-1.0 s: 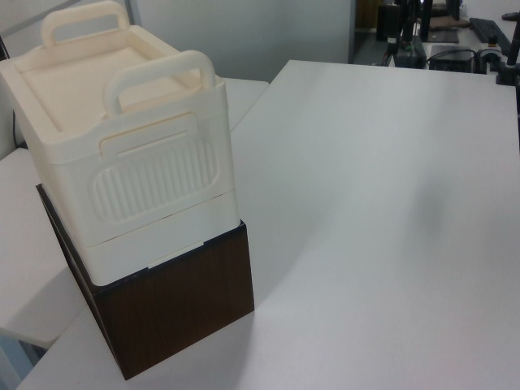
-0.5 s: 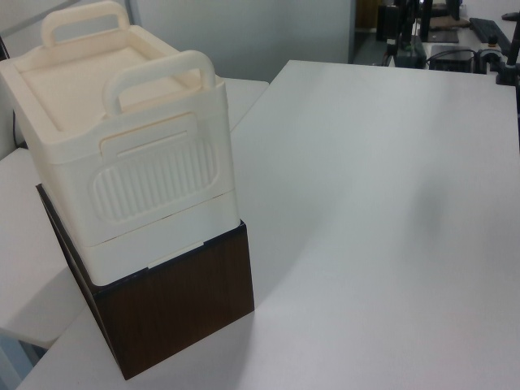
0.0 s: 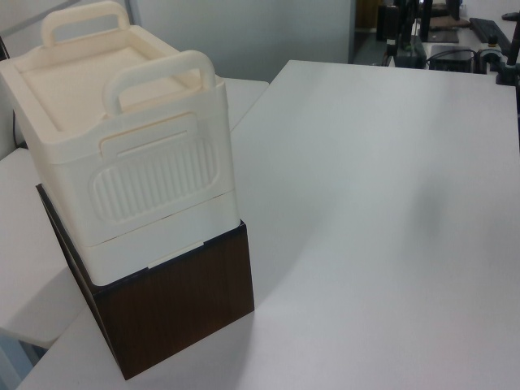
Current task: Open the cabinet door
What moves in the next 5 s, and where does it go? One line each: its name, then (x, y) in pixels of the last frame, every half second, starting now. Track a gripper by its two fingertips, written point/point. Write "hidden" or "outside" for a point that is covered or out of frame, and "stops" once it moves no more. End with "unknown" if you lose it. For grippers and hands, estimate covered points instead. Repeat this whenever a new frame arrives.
gripper: (406, 42)/(393, 55) (378, 71)/(371, 87) (303, 93)/(308, 114) (254, 115)/(267, 142) (228, 125)/(242, 155) (222, 131)/(232, 152) (222, 139)/(227, 150) (223, 143)/(226, 149) (245, 140)/(248, 145) (304, 108)/(311, 118) (356, 50)/(366, 66)

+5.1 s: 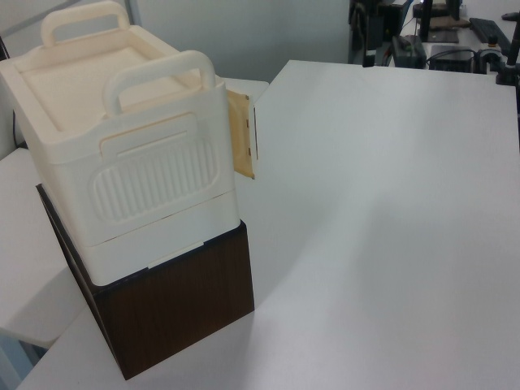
cream plastic cabinet door: (201, 116) (201, 116) (199, 117) (200, 115) (218, 99) (219, 88) (214, 83) stops
gripper: (357, 51)/(367, 67) (312, 66)/(312, 79) (267, 110)/(255, 129) (245, 100)/(227, 119) (261, 68)/(241, 89) (299, 38)/(283, 62) outside/(305, 17) outside/(382, 5) (402, 39)/(396, 56) (408, 42)/(400, 58) (413, 34)/(403, 48)

